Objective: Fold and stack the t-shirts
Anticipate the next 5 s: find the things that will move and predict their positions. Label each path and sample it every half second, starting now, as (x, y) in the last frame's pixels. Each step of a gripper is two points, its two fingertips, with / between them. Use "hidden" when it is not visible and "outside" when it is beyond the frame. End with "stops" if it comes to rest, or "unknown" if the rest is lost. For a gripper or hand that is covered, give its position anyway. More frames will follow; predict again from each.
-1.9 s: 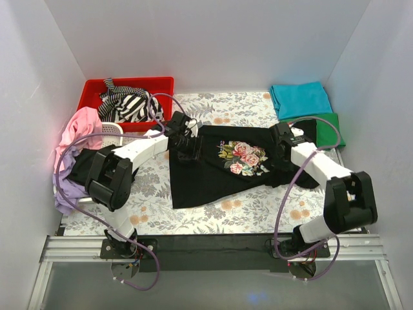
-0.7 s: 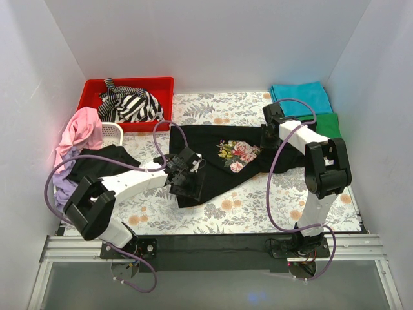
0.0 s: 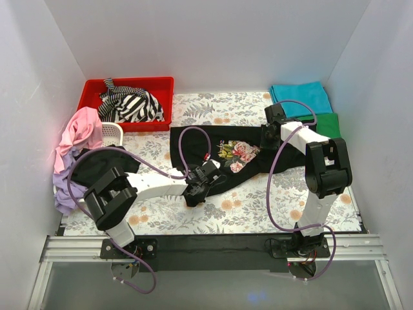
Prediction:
black floral-print t-shirt: (233, 156) (234, 154) (239, 152) stops
robot's left gripper: (199, 198)/(200, 198) (192, 194)/(192, 194) (180, 175)/(180, 175) (179, 160)/(179, 160) (157, 154)/(160, 155) (175, 163)/(177, 164) (174, 175)/(178, 176) (177, 169)/(183, 171) (172, 167)/(187, 170) (177, 170)/(177, 170) (161, 167)/(165, 169)
robot's right gripper: (264, 150)/(264, 150) (268, 148)/(268, 148) (274, 149)/(274, 149) (280, 157)/(280, 157) (286, 157)/(286, 157) (281, 152)/(290, 152) (278, 141)/(287, 142) (275, 144)/(284, 145) (272, 150)/(281, 151) (272, 151)/(281, 151) (279, 158)/(288, 159)

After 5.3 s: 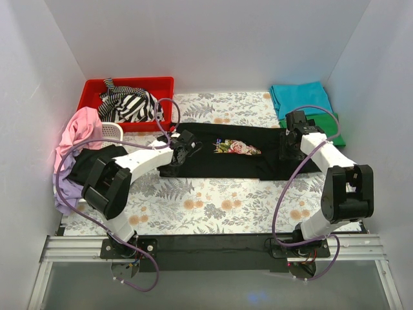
robot's left gripper: (150, 168)/(163, 173) (183, 150)/(199, 154) (193, 158)/(208, 162) stops
robot's right gripper: (283, 159)/(293, 160) (277, 164)/(288, 165) (266, 174)/(277, 177) (272, 170)/(279, 171) (280, 165)/(280, 165) (287, 138)/(287, 138) (276, 132)/(292, 131) (267, 178)/(282, 183) (272, 164)/(285, 173) (273, 167)/(285, 175) (276, 174)/(282, 178)

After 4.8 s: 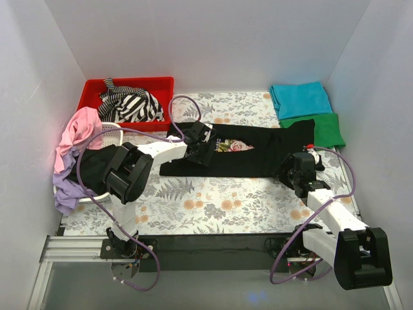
black floral-print t-shirt: (240, 150) (239, 150) (239, 150) (239, 150) (240, 150) (240, 150) (239, 150) (238, 150) (233, 153) (219, 166) (215, 167)
robot's left gripper: (191, 158)/(206, 163) (190, 158)/(206, 163) (190, 158)/(206, 163) (190, 158)/(205, 163) (190, 158)/(205, 163) (189, 157)/(204, 162) (192, 137)/(208, 141) (192, 142)/(208, 146) (190, 151)/(205, 153) (194, 187)/(210, 189) (193, 219)/(208, 221)
robot's right gripper: (273, 170)/(284, 178) (280, 174)/(280, 175) (290, 158)/(290, 158) (297, 134)/(297, 134) (310, 135)/(311, 135) (304, 123)/(314, 126) (261, 141)/(269, 142) (258, 152)/(266, 153) (248, 143)/(255, 143) (227, 132)/(234, 132) (211, 136)/(217, 133)

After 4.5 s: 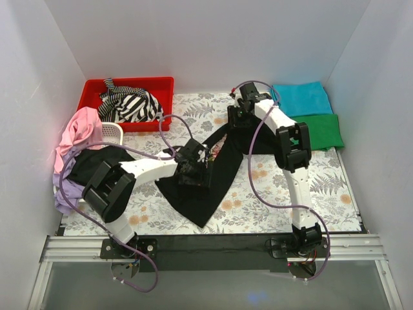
black floral-print t-shirt: (218, 167) (214, 167) (211, 168) (210, 168) (213, 168) (217, 169) (219, 170) (219, 170) (219, 171) (221, 174) (222, 176)
robot's left gripper: (194, 188)/(210, 189) (193, 219)/(208, 221) (205, 169)/(223, 174) (185, 151)/(202, 153) (191, 159)/(205, 160) (209, 180)/(223, 183) (201, 181)/(218, 184) (178, 128)/(197, 128) (203, 123)/(218, 123) (195, 110)/(209, 109) (191, 112)/(204, 111)
robot's right gripper: (227, 132)/(234, 132) (211, 136)/(217, 133) (235, 98)/(247, 94) (246, 116)/(256, 116) (240, 120)/(250, 121) (226, 113)/(236, 114) (229, 111)/(238, 112) (244, 108)/(254, 108) (232, 141)/(240, 141) (231, 154)/(239, 154) (238, 162)/(247, 162)

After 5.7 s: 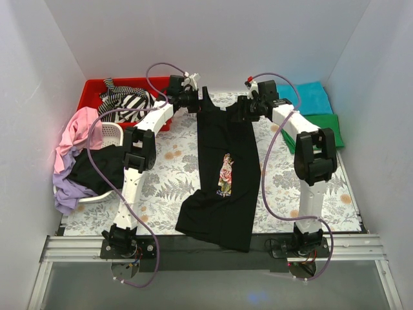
black floral-print t-shirt: (223, 176) (221, 176) (219, 174) (217, 171) (215, 167) stops
robot's left gripper: (207, 110)/(217, 109) (210, 118)/(220, 117) (203, 105)/(216, 107) (194, 104)/(207, 104) (199, 99)/(214, 103) (197, 126)/(212, 127) (197, 126)/(212, 127) (197, 126)/(212, 128) (197, 127)/(212, 128) (197, 129)/(211, 131) (195, 130)/(210, 131)
robot's right gripper: (232, 120)/(241, 120) (235, 133)/(244, 133) (230, 163)/(238, 163) (223, 171)/(232, 170) (209, 189)/(214, 187) (203, 210)/(208, 208) (203, 218)/(208, 216) (205, 215)/(210, 212) (206, 219)/(207, 219) (204, 219)/(204, 219) (207, 211)/(221, 202)

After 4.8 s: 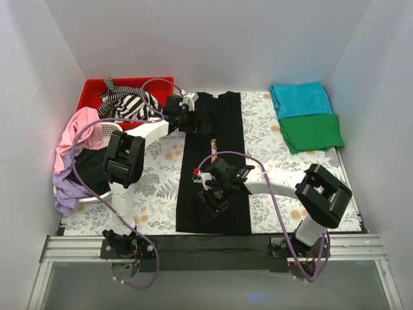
robot's left gripper: (196, 129)/(211, 130) (188, 132)/(204, 134) (181, 182)/(199, 181) (178, 203)/(198, 200) (174, 206)/(193, 202) (172, 217)/(192, 212) (178, 220)/(197, 214) (184, 222)/(202, 216) (185, 227)/(201, 220) (190, 231)/(193, 229) (187, 232)/(198, 228)
robot's right gripper: (202, 225)/(210, 219) (229, 185)/(246, 180) (245, 210)/(261, 209) (242, 215)/(256, 215) (241, 214)/(255, 213) (240, 213)/(255, 213) (241, 218)/(252, 218) (241, 227)/(246, 227) (241, 225)/(248, 225) (246, 225)/(247, 225) (249, 223)/(252, 223)

